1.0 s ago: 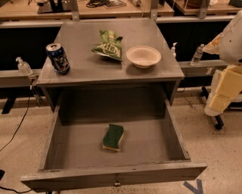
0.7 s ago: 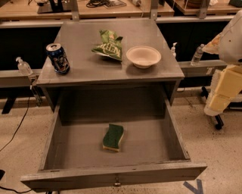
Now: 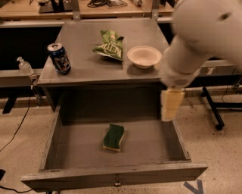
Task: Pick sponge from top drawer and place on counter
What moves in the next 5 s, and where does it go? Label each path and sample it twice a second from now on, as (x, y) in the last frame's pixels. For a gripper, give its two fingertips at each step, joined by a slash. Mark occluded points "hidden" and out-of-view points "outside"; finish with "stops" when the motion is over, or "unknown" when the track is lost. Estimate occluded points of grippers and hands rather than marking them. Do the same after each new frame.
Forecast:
green and yellow sponge: (113, 138) (113, 138) (113, 138) (113, 138) (113, 138) (113, 138) (113, 138) (114, 137) (115, 136) (110, 124) (96, 94)
robot gripper: (155, 67)/(166, 120) (152, 65)/(165, 117) (146, 68)/(163, 119) (120, 90)/(149, 130) (102, 111)/(142, 141) (94, 126)/(139, 144) (95, 136)/(133, 144) (100, 141)/(127, 143) (105, 140)/(125, 142) (99, 128)/(120, 131) (83, 95)/(107, 101)

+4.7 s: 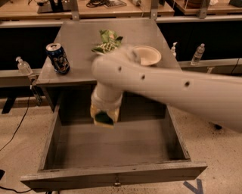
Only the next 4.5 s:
green and yellow sponge: (105, 113) (91, 84) (85, 70) (84, 64) (82, 58) (87, 56) (92, 55) (95, 53) (94, 53) (93, 55)
robot gripper: (93, 116)/(115, 120) (77, 85)/(103, 92) (72, 70)/(95, 79) (73, 63)/(90, 72) (74, 55)/(85, 66) (81, 53)/(88, 64) (87, 51)/(91, 62) (91, 49)/(93, 60) (90, 43)/(92, 63) (89, 39)/(92, 67)

